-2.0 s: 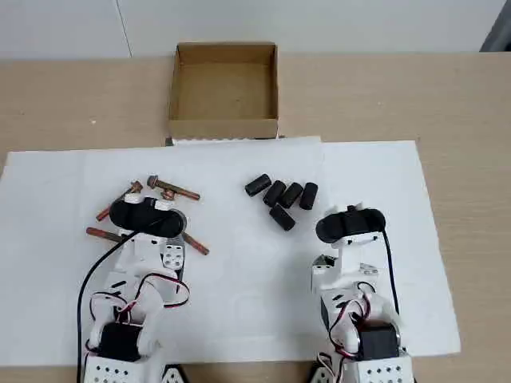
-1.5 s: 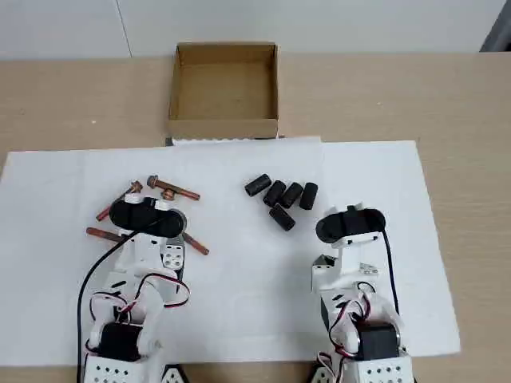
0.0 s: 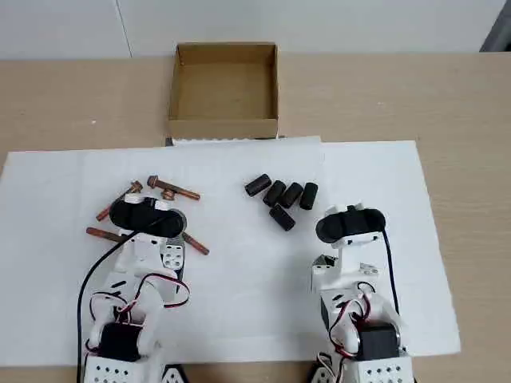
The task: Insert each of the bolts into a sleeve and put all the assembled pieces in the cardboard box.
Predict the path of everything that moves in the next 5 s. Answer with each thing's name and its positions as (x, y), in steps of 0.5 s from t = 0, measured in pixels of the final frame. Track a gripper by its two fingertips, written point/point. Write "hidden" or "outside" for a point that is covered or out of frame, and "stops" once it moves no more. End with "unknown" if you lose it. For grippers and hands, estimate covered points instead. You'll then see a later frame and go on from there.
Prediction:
left gripper: (165, 217)/(172, 218) (174, 218)/(181, 219) (179, 224)/(187, 225) (171, 209)/(178, 210) (158, 189)/(166, 190) (153, 179)/(160, 181) (153, 182)/(160, 183) (138, 197)/(146, 198) (113, 207)/(121, 207) (108, 207)/(116, 208) (108, 207)/(116, 208)
right gripper: (332, 239)/(339, 237) (332, 239)/(339, 237) (332, 239)/(339, 237) (332, 239)/(339, 237) (332, 239)/(339, 237) (331, 235)/(339, 233) (329, 221)/(337, 219) (324, 211)/(333, 209) (291, 225)/(307, 210) (275, 225)/(293, 209) (274, 224)/(290, 209)

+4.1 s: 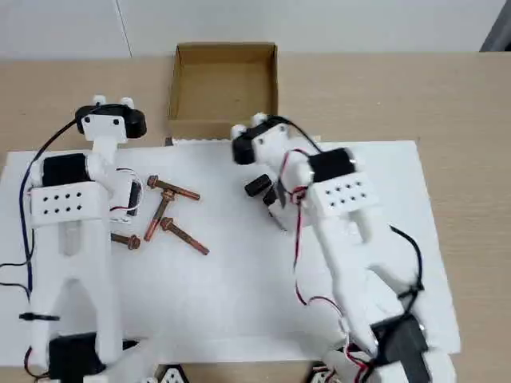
rusty flange bolt: (159, 215) (159, 215) (159, 215) (159, 215) (159, 215) (159, 215) (159, 215) (159, 215) (159, 215) (159, 213) (151, 181)
left gripper: (108, 207)/(116, 207) (108, 207)/(116, 208) (108, 207)/(116, 208) (108, 207)/(116, 208) (108, 207)/(116, 208) (122, 203)/(136, 206) (148, 196)/(171, 199) (150, 200)/(171, 205) (153, 204)/(169, 208) (155, 205)/(165, 208) (149, 173)/(157, 176)
right gripper: (283, 228)/(301, 211) (273, 224)/(291, 208) (274, 224)/(290, 209) (275, 223)/(289, 211) (274, 220)/(286, 209) (323, 199)/(337, 191) (359, 199)/(373, 191) (361, 197)/(375, 190) (361, 197)/(375, 190) (361, 197)/(375, 190) (350, 198)/(364, 191)

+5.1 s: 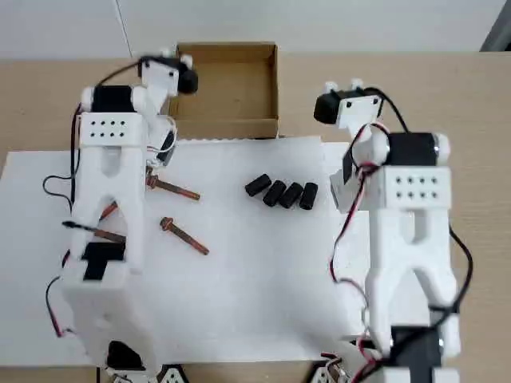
rusty flange bolt: (149, 173) (154, 182) (170, 163) (169, 182) (196, 209) (212, 218) (216, 221) (225, 238) (232, 245) (234, 249) (238, 252)
black cylindrical sleeve: hidden (357, 211) (354, 211) (293, 215) (250, 246) (241, 248) (240, 250) hidden hidden (236, 253) (238, 253)
left gripper: (147, 165)/(156, 168) (153, 166)/(163, 170) (164, 148)/(176, 151) (158, 167)/(173, 166) (180, 198)/(196, 194) (196, 206)/(213, 201) (200, 209)/(217, 204) (215, 226)/(231, 224) (223, 232)/(239, 234) (219, 230)/(242, 236) (209, 221)/(236, 228)
right gripper: (347, 199)/(362, 191) (349, 215)/(366, 211) (345, 214)/(363, 215) (283, 219)/(302, 215) (241, 253)/(259, 244) (235, 258)/(251, 246) stops

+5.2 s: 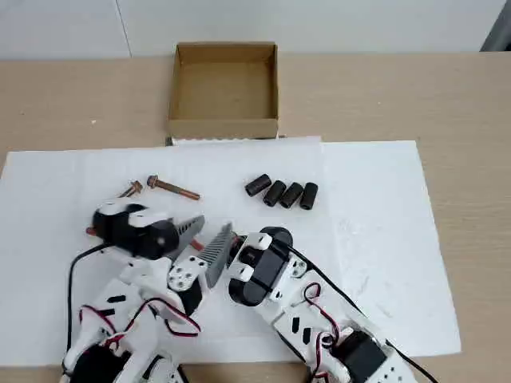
rusty flange bolt: (240, 253) (267, 235) hidden (291, 182) (261, 95) (259, 92) (258, 90) hidden hidden (259, 103) (259, 103)
black cylindrical sleeve: (240, 253) (267, 235) hidden (291, 182) (261, 96) (259, 93) (258, 91) hidden hidden (260, 105) (260, 105)
left gripper: (203, 216)/(231, 223) (189, 211)/(196, 213) (156, 211)/(163, 212) (161, 219)/(168, 219) stops
right gripper: (232, 259)/(248, 247) (259, 242)/(276, 232) (295, 221)/(312, 216) (282, 188)/(300, 184) (254, 100)/(269, 95) (253, 97)/(267, 92) (252, 94)/(267, 89) (257, 91)/(274, 86) (262, 89)/(281, 84) (277, 92)/(298, 86) (299, 135)/(320, 130)

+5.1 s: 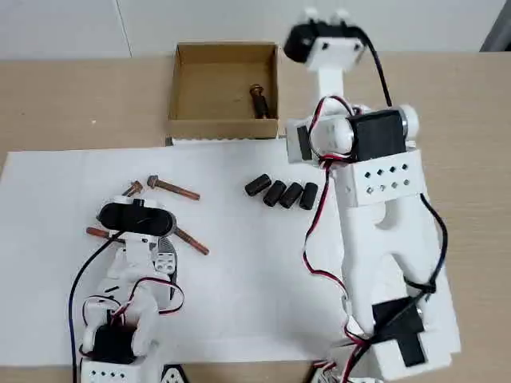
black cylindrical sleeve: (308, 196) (308, 196) (308, 196) (308, 196) hidden hidden (335, 219) (337, 229) (339, 240) (338, 244) (335, 239)
left gripper: (159, 219)/(166, 220) (159, 219)/(166, 220) (159, 219)/(166, 220) (159, 219)/(166, 220) (159, 219)/(166, 220) (159, 219)/(166, 220) (144, 211)/(151, 211) (127, 204)/(137, 209) (109, 198)/(123, 206) (103, 190)/(119, 201) (112, 186)/(127, 197)
right gripper: (303, 145)/(325, 141) (298, 182)/(320, 179) (299, 188)/(319, 186) (300, 195)/(318, 194) (304, 191)/(321, 191) (311, 180)/(327, 180) (326, 221)/(344, 219) (327, 233)/(347, 232) (329, 245)/(349, 244) (328, 250)/(348, 250) (324, 246)/(345, 246)

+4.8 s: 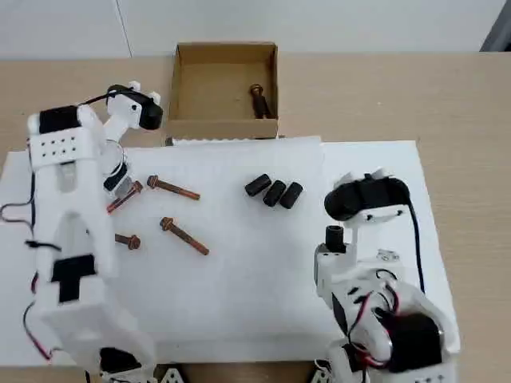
rusty flange bolt: (120, 200) (120, 200) (120, 200) hidden hidden hidden (139, 178) (169, 204) (194, 217) (205, 217) (210, 223)
black cylindrical sleeve: (335, 240) (335, 238) (335, 236) (336, 232) (336, 230) (333, 229) (323, 229) (280, 234) (248, 249) (241, 248) (238, 250)
left gripper: (109, 184)/(126, 196) (115, 189)/(128, 198) (120, 185)/(130, 193) (123, 169)/(131, 176) (124, 156)/(133, 162) (124, 158)/(137, 161) (129, 165)/(146, 164) (157, 189)/(174, 186) (176, 203)/(192, 197) (186, 203)/(203, 199) (194, 210)/(210, 206)
right gripper: (324, 247)/(345, 247) (324, 245)/(345, 245) (324, 242)/(345, 242) (325, 238)/(346, 238) (325, 235)/(346, 235) (323, 234)/(343, 233) (312, 234)/(332, 231) (271, 241)/(290, 234) (240, 258)/(257, 247) (234, 258)/(250, 246) (232, 259)/(248, 247)

